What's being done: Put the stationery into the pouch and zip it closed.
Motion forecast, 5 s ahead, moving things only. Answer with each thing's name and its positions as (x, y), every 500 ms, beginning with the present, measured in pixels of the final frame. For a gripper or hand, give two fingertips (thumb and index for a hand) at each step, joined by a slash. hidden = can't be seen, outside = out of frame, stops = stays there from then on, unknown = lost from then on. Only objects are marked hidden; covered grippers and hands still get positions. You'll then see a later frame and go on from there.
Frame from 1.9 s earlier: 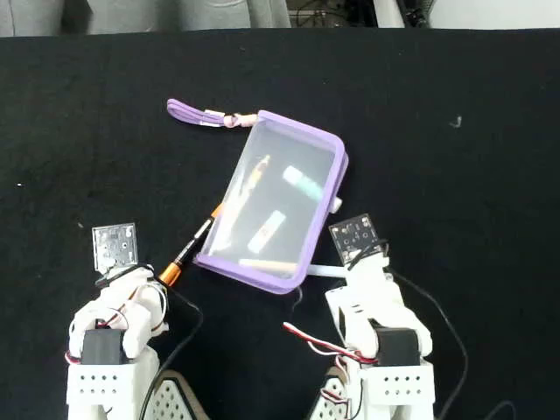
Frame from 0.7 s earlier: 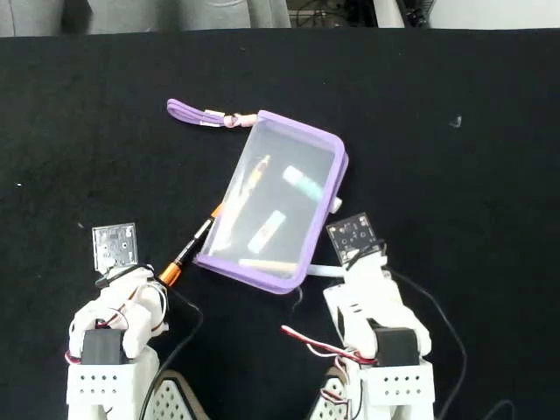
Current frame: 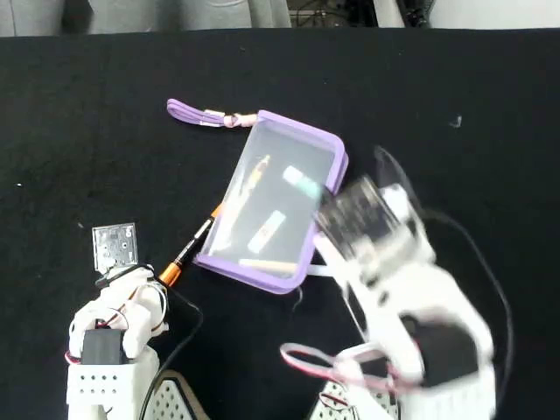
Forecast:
left gripper: (123, 284)/(131, 284) (123, 284)/(131, 284) (123, 284)/(131, 284) (123, 284)/(131, 284) (123, 284)/(131, 284) (123, 277)/(133, 279) (107, 211)/(127, 212) (105, 157)/(151, 159) (137, 117)/(182, 113) (159, 111)/(200, 98) (166, 120)/(201, 103)
right gripper: (324, 187)/(377, 147) (182, 101)/(214, 56) (208, 109)/(236, 83) (311, 49)/(333, 34) (384, 14)/(398, 8) (398, 22)/(409, 17) stops

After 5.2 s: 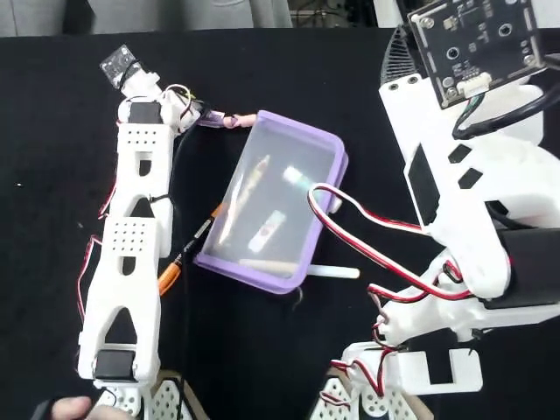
purple mesh zipper pouch: (272, 201) (272, 201) (272, 201) (272, 201) (272, 201) (252, 207) (256, 209) (176, 226) (174, 240) (214, 253) (215, 275)
left gripper: (166, 123)/(200, 104) (160, 121)/(183, 101) (167, 121)/(176, 113) (170, 121)/(179, 114) (166, 124)/(174, 118) (141, 63)/(151, 56) (136, 9)/(151, 6) (84, 0)/(109, 0) (105, 25)/(134, 25) (175, 56)/(201, 58) (226, 79)/(249, 84)
right gripper: (400, 25)/(410, 21) (400, 25)/(410, 21) (400, 25)/(410, 21) (400, 25)/(410, 21) (400, 25)/(410, 21) (400, 25)/(410, 21) (415, 43)/(427, 39) (439, 127)/(451, 125) (418, 228)/(429, 225) (373, 285)/(381, 267) (331, 322)/(335, 280)
human hand: (87, 402)/(128, 417) (77, 398)/(138, 417) (103, 409)/(136, 418) (107, 418)/(142, 418) outside outside outside outside outside outside outside

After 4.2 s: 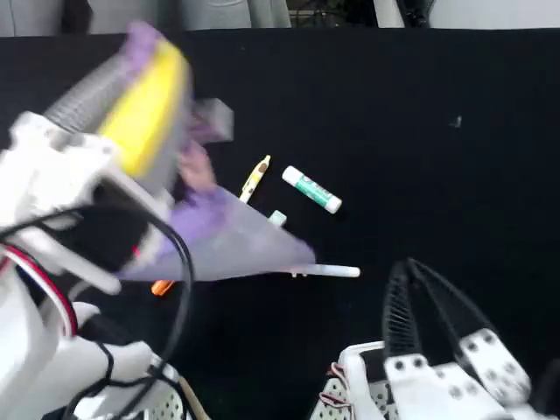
purple mesh zipper pouch: (213, 241) (214, 262) (216, 283) (217, 304) (234, 285) (251, 266) (269, 251) (291, 253) (306, 254) (299, 246) (294, 241)
small mint eraser: (267, 233) hidden hidden hidden hidden hidden (289, 203) stops
pastel peach and blue pen: (298, 269) (298, 269) (298, 269) (298, 269) (316, 273) (334, 277) (353, 282) (377, 294) (396, 303) stops
left gripper: (144, 42)/(172, 42) (195, 65)/(220, 68) (246, 89)/(268, 94) (297, 112)/(316, 121) (246, 86)/(265, 92) (195, 61)/(214, 63) (148, 42)/(166, 41) (118, 51)/(132, 50) (100, 51)/(112, 51) (125, 14)/(144, 14) (153, 18)/(171, 23)
right gripper: (398, 262)/(409, 259) (356, 300)/(363, 272) (315, 337)/(316, 285) (273, 375)/(270, 297) (274, 342)/(278, 282) (276, 310)/(286, 266) (280, 286)/(296, 255) (296, 296)/(310, 265) (308, 302)/(321, 271) (303, 289)/(320, 254) (302, 271)/(333, 228)

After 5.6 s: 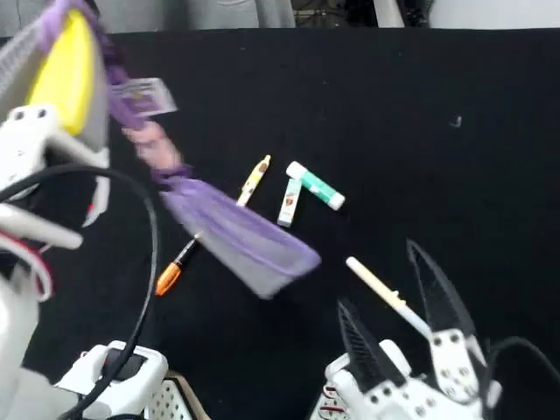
purple mesh zipper pouch: (238, 236) (205, 252) (173, 268) (147, 279) (147, 273) (147, 270) (147, 270) (150, 260) (151, 261) (155, 250) (153, 249)
green and white glue stick: (316, 186) (316, 186) (316, 186) (316, 186) hidden hidden (318, 105) (305, 118) (243, 195) (197, 243) (173, 257)
left gripper: (57, 9)/(78, 10) (56, 32)/(76, 33) (55, 55)/(75, 55) (60, 69)/(80, 68) (92, 45)/(110, 43) (110, 31)/(128, 29) (110, 31)/(128, 28) (104, 13)/(120, 8) (118, 17)/(133, 10) (104, 4)/(119, 2) (79, 0)/(95, 0)
right gripper: (341, 301)/(409, 240) (328, 266)/(387, 214) (314, 231)/(366, 188) (303, 202)/(346, 169) (305, 199)/(333, 176) (307, 177)/(327, 160) (309, 124)/(330, 111) (286, 121)/(319, 102) (223, 201)/(254, 173) (179, 254)/(202, 220) (158, 272)/(176, 236)

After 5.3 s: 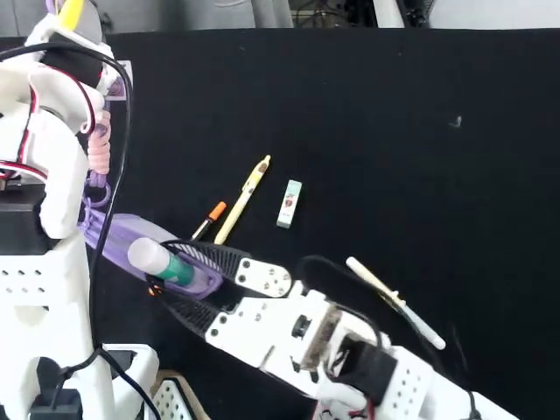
purple mesh zipper pouch: (150, 251) (147, 249) (165, 233) (136, 247) (154, 194) (144, 204) (122, 178) (89, 157) (98, 182) (85, 168) (124, 173)
green and white glue stick: (161, 262) (163, 258) (188, 243) (156, 260) (217, 229) (209, 228) (180, 204) (137, 187) (147, 234) (114, 234) (152, 230)
left gripper: (63, 0)/(80, 0) (47, 0)/(63, 0) (47, 0)/(63, 0) (14, 0)/(30, 0) (3, 0)/(19, 0) (1, 0)/(12, 0) (0, 0)/(3, 0) outside outside outside outside
right gripper: (147, 278)/(163, 242) (148, 274)/(166, 235) (167, 250)/(202, 192) (239, 227)/(295, 163) (270, 167)/(331, 142) (266, 178)/(323, 170) (267, 191)/(317, 185) (270, 196)/(308, 193) (275, 197)/(299, 196) (277, 193)/(296, 193) (281, 190)/(300, 190)

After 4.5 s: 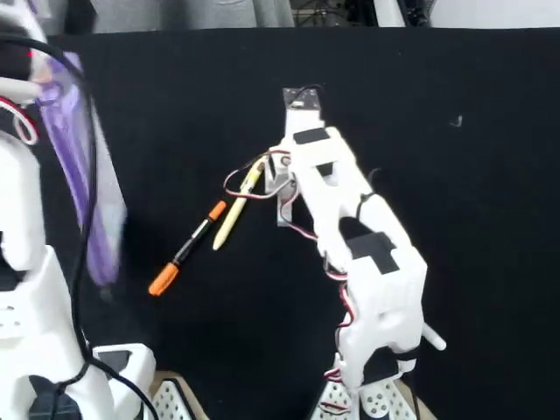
purple mesh zipper pouch: (85, 168) (124, 173) (144, 181) (151, 196) (170, 211) (178, 217) (183, 220) (182, 219) (183, 215) (186, 215) (188, 215)
green and white glue stick: (114, 234) (152, 230) (174, 229) (172, 230) (172, 230) (174, 230) (176, 231) stops
small mint eraser: (285, 203) (290, 200) (297, 190) (302, 158) (285, 132) (251, 142) (223, 153) (206, 163) (207, 174) stops
left gripper: outside outside (64, 0)/(86, 0) (65, 7)/(86, 7) (80, 22)/(100, 21) (87, 33)/(106, 30) (91, 39)/(110, 35) (91, 39)/(110, 35) (91, 39)/(110, 35) (76, 41)/(94, 35) (60, 42)/(79, 35)
right gripper: (277, 193)/(296, 193) (281, 190)/(300, 190) (288, 179)/(307, 179) (291, 148)/(313, 147) (271, 126)/(297, 119) (235, 140)/(261, 123) (207, 152)/(232, 130) (191, 159)/(214, 141) (190, 166)/(237, 132) (238, 161)/(297, 119) (303, 173)/(368, 129)

